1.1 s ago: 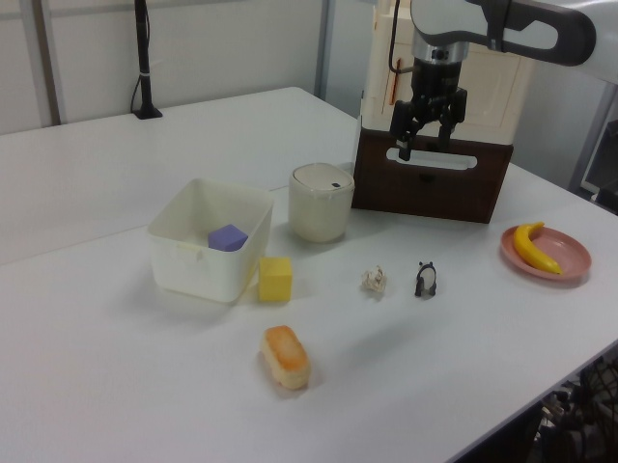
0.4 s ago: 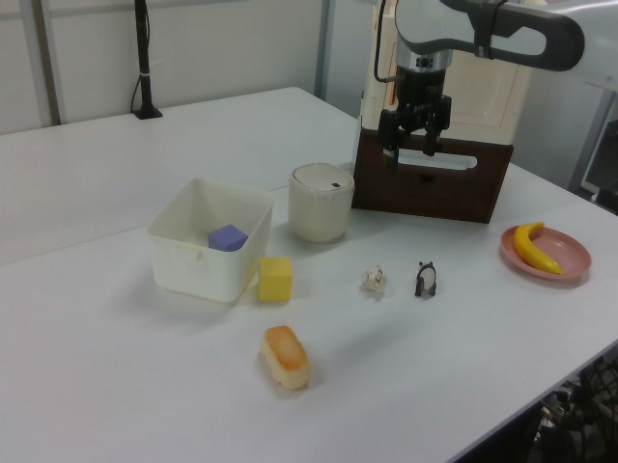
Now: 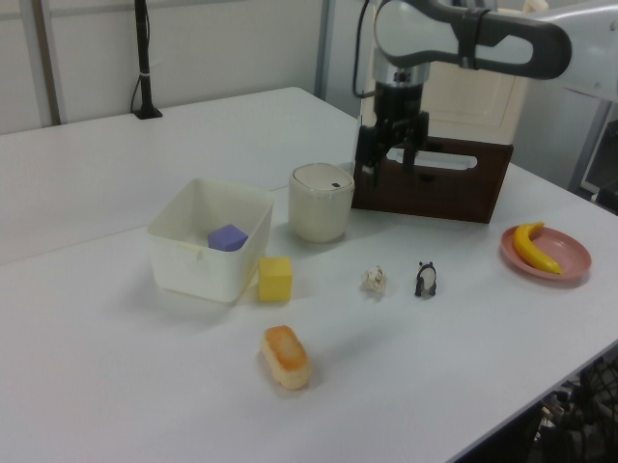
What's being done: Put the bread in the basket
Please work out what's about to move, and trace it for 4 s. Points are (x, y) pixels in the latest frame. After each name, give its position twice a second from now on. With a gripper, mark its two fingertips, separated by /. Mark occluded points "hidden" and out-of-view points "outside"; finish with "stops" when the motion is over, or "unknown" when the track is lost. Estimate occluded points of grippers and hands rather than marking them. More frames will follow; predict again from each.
bread loaf: (286, 357) (286, 357) (286, 357) (281, 359) (276, 356) (262, 308) (220, 316) (179, 340) (139, 326)
gripper: (408, 172)/(373, 186) (354, 232)/(316, 249) (320, 318)/(279, 340) (301, 347)/(260, 369) (285, 358)/(268, 367) (268, 313)/(259, 317) (229, 312)/(211, 319) (247, 283)/(196, 302) (354, 184)/(312, 196)

